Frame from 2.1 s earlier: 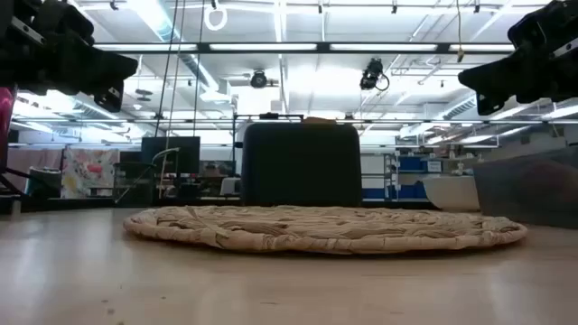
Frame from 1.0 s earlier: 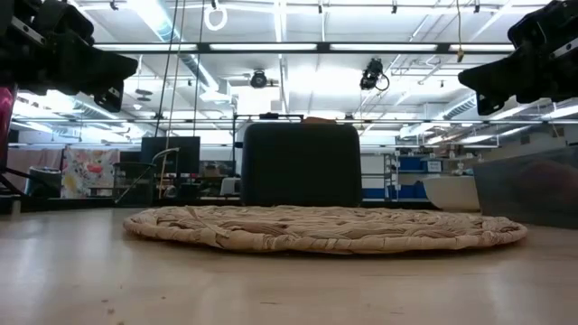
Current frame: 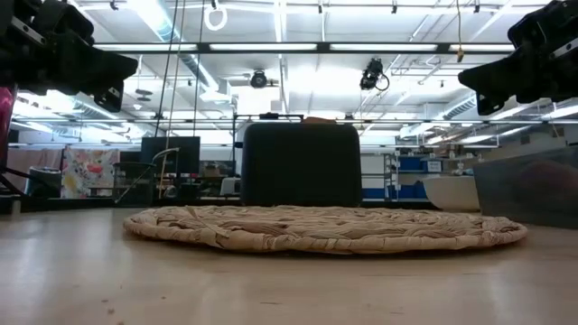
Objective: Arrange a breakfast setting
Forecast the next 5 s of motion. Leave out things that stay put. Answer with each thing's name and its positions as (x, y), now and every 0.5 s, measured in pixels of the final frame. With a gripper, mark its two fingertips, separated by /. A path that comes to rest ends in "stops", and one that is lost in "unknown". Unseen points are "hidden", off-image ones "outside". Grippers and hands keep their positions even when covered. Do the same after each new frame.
red and yellow apple: (545, 187) (545, 187) (545, 187) (545, 187) (545, 187) (545, 187) (545, 187) (548, 187) (555, 187) (558, 157) (465, 137)
robot's left gripper: (137, 66)/(135, 65) (139, 59)/(138, 57) (146, 39)/(145, 37) outside outside outside outside outside outside outside outside
robot's right gripper: (457, 79)/(455, 80) (441, 86)/(441, 86) (449, 51)/(449, 52) outside (476, 19)/(476, 20) (512, 106)/(507, 110) (537, 167)/(518, 168) (529, 195)/(511, 195) (537, 205)/(529, 204) (531, 164)/(530, 164) (449, 70)/(449, 71)

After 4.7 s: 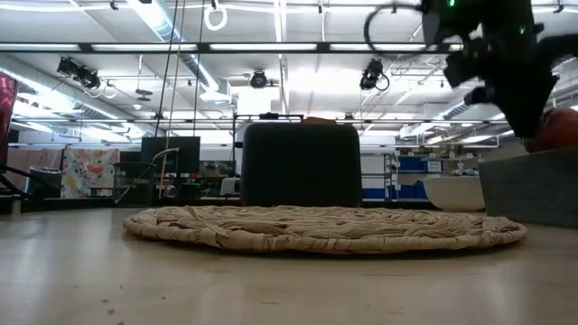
red and yellow apple: (556, 136) (404, 137) (272, 149) (261, 171) (261, 181) stops
robot's right gripper: (528, 134)/(527, 135) (360, 51)/(360, 52) (252, 125)/(253, 125) (240, 154)/(241, 154) (240, 150)/(244, 152) (249, 103)/(256, 109) (306, 35)/(314, 47) (320, 31)/(328, 42) (323, 26)/(329, 37) outside outside

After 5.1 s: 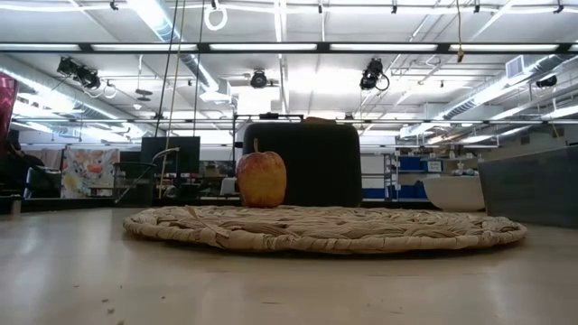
blue plate: hidden hidden hidden hidden (62, 140) (202, 95) (232, 145) (233, 177) (236, 189) stops
robot's left gripper: outside outside outside outside outside (105, 6)/(103, 5) (138, 151)/(136, 151) (148, 160)/(123, 160) outside outside (105, 2)/outside
robot's right gripper: outside outside outside outside outside outside/(432, 17) (436, 43)/(439, 56) (420, 77)/(430, 84) (418, 139)/(435, 136) (419, 170)/(439, 161) (425, 185)/(443, 177)

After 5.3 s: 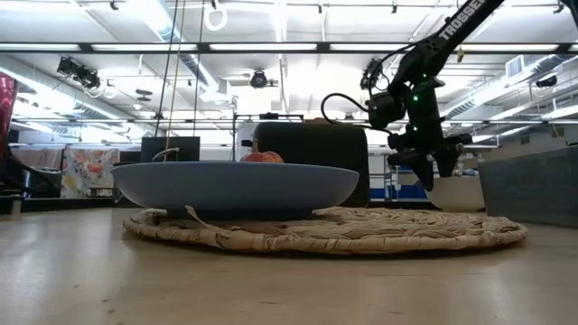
white bowl: (459, 192) (459, 191) (460, 183) (453, 162) (397, 144) (374, 150) (360, 163) (352, 172) stops
robot's right gripper: (432, 193)/(448, 187) (437, 191)/(443, 189) (440, 183)/(441, 182) (426, 152)/(427, 152) (385, 119)/(385, 120) (352, 126)/(351, 126) (378, 155)/(377, 156) (381, 155)/(375, 156) (398, 42)/(387, 60) outside outside

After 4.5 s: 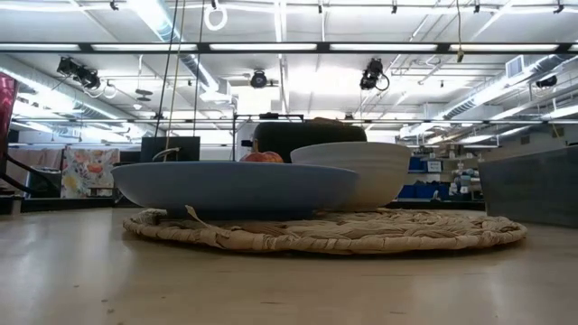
orange cereal box: hidden hidden hidden hidden hidden (522, 120) (511, 119) (480, 114) (441, 28) hidden hidden

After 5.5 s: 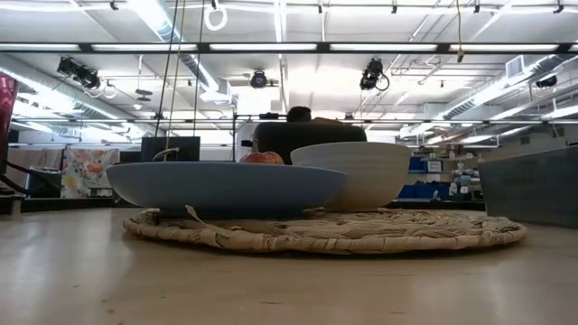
orange cereal box: hidden hidden hidden hidden (443, 11) (449, 22) (455, 32) (461, 43) (464, 61) (465, 78) (462, 70)
robot's left gripper: outside outside outside outside outside outside outside outside stops
robot's right gripper: outside outside outside outside outside outside/(495, 0) outside/(520, 19) (561, 8)/(535, 45) (560, 35)/(539, 67) (557, 43)/(536, 73) (555, 33)/(533, 63)

